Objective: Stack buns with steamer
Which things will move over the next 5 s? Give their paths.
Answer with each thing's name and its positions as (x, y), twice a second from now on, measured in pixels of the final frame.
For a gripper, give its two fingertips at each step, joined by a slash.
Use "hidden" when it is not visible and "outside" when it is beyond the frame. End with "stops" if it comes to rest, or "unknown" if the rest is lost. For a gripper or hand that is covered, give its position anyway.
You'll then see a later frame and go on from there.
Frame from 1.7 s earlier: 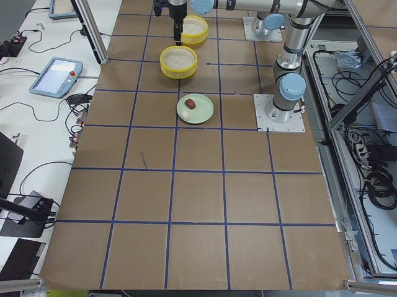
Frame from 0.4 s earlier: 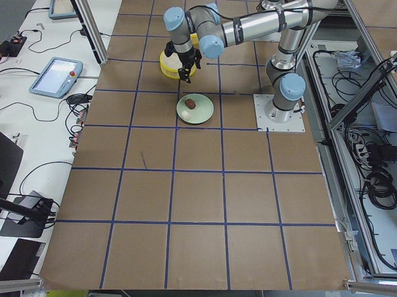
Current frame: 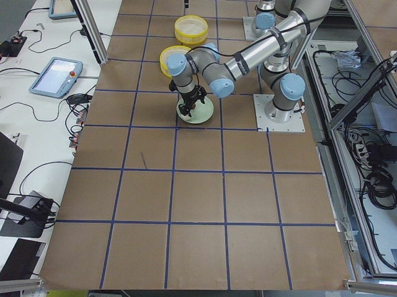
white bun: (185, 115) (185, 115) (185, 115) (184, 115) (183, 114) (185, 109) (187, 103) (184, 92) (180, 78) (176, 64) hidden
yellow steamer basket: (191, 30) (191, 30) (189, 30) (185, 29) (184, 24) (185, 17) (187, 10) (187, 8) (186, 8) (185, 9) (185, 22)
left gripper: (190, 116)/(185, 113) (189, 118)/(184, 114) (188, 118)/(183, 114) (187, 117)/(182, 113) (185, 116)/(181, 112) (186, 111)/(182, 107) (187, 106)/(184, 101) (184, 94)/(182, 89) (179, 79)/(178, 74) (173, 66)/(174, 61) (177, 80)/(176, 76)
right gripper: (187, 8)/(187, 5) (185, 19)/(185, 15) (185, 22)/(185, 19) (184, 20)/(184, 17) (184, 14)/(184, 11) outside outside outside outside outside outside

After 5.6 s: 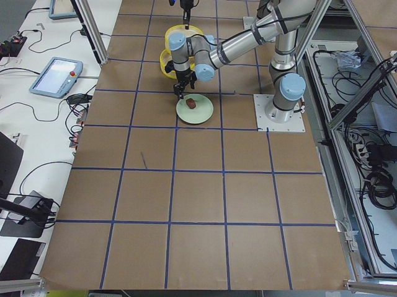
brown bun: (190, 103) (192, 102) (191, 95) (187, 81) hidden hidden hidden hidden (192, 48) stops
yellow steamer basket: (184, 40) (183, 48) (182, 52) stops
left gripper: (181, 99)/(178, 95) (188, 103)/(186, 98) (190, 97)/(188, 92) (187, 84)/(185, 79) (186, 73)/(184, 68) (185, 61)/(183, 56) (184, 50)/(183, 45) (182, 47)/(180, 43) (179, 45)/(178, 41) (179, 46)/(178, 42) (182, 48)/(181, 45)
right gripper: (187, 29)/(187, 27) (185, 36)/(185, 34) (184, 37)/(184, 34) (183, 33)/(183, 29) outside outside outside outside outside outside outside

